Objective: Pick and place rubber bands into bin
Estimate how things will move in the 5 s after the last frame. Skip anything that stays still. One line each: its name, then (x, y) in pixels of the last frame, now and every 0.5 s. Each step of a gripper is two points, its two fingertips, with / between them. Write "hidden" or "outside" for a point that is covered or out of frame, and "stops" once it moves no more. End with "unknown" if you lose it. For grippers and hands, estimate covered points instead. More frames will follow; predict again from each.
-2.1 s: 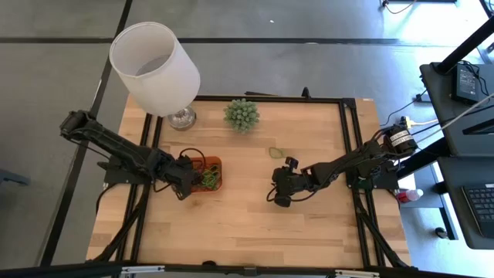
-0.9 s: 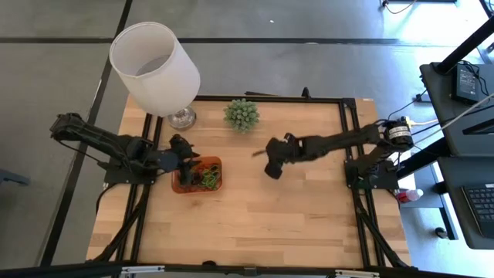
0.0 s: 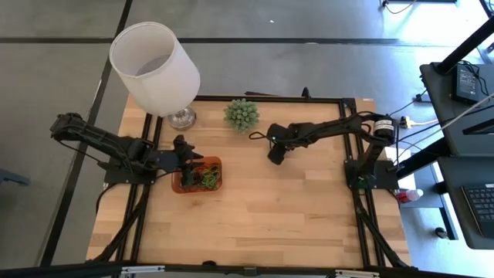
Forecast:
green rubber band: hidden hidden hidden hidden hidden (255, 165) (253, 171) (253, 172) (249, 175) hidden hidden
robot's left gripper: (204, 158)/(205, 163) (204, 158)/(205, 163) (204, 158)/(205, 163) (204, 158)/(205, 163) (207, 153)/(209, 158) (230, 150)/(234, 162) (246, 160)/(250, 172) (251, 167)/(252, 173) (249, 176)/(249, 176) (219, 174)/(219, 174) (200, 175)/(200, 175)
robot's right gripper: (278, 150)/(282, 145) (277, 146)/(278, 146) (277, 152)/(279, 148) (277, 152)/(278, 150) (270, 153)/(270, 153) (255, 160)/(255, 160) (251, 169)/(251, 169) (250, 170)/(250, 170) (254, 173)/(254, 169) (270, 180)/(271, 174) (272, 186)/(273, 180)

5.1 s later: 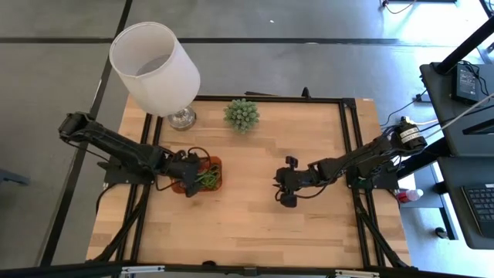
robot's left gripper: (199, 176)/(200, 177) (188, 171)/(191, 177) (197, 157)/(197, 158) (201, 163)/(201, 163) (192, 162)/(192, 162) (195, 161)/(195, 161) stops

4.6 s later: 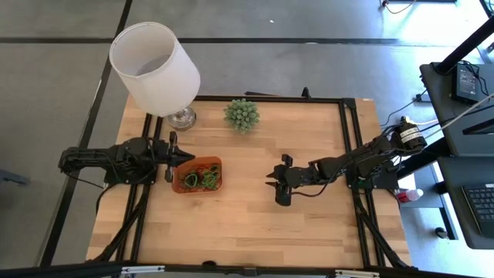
robot's right gripper: (266, 184)/(267, 178) (266, 183)/(267, 180) (278, 174)/(278, 174) (293, 165)/(293, 165) (298, 158)/(298, 158) (301, 156)/(301, 156) (310, 155)/(310, 155) (309, 158)/(309, 158) stops

